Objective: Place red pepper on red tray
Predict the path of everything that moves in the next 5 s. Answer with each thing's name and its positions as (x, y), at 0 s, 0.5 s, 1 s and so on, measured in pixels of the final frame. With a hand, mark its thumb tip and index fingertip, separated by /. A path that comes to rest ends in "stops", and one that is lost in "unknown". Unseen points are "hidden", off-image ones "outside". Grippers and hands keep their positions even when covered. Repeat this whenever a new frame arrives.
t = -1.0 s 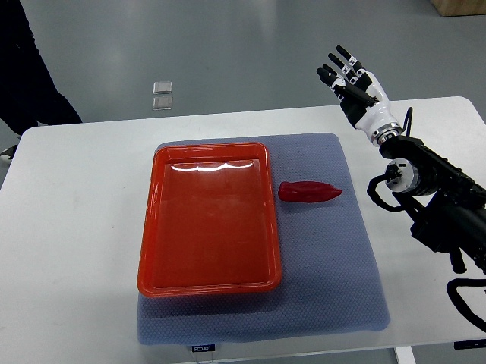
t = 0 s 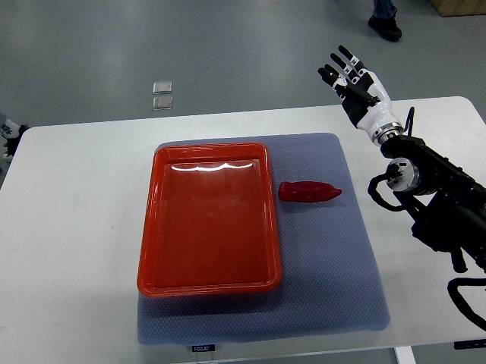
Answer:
red pepper: (308, 192) (308, 192) (308, 192) (308, 192) (307, 192) (307, 196) (284, 183) (227, 165) (207, 182) (210, 187) (211, 190)
white and black robot hand: (321, 71)/(339, 47) (295, 81)/(308, 37) (302, 167)/(272, 120) (319, 198)/(282, 163) (316, 206)/(288, 185) (311, 204)/(292, 192) (287, 190)/(270, 179) (232, 171)/(215, 158) (211, 189)/(194, 176) (223, 199)/(185, 157) (241, 131)/(224, 75)

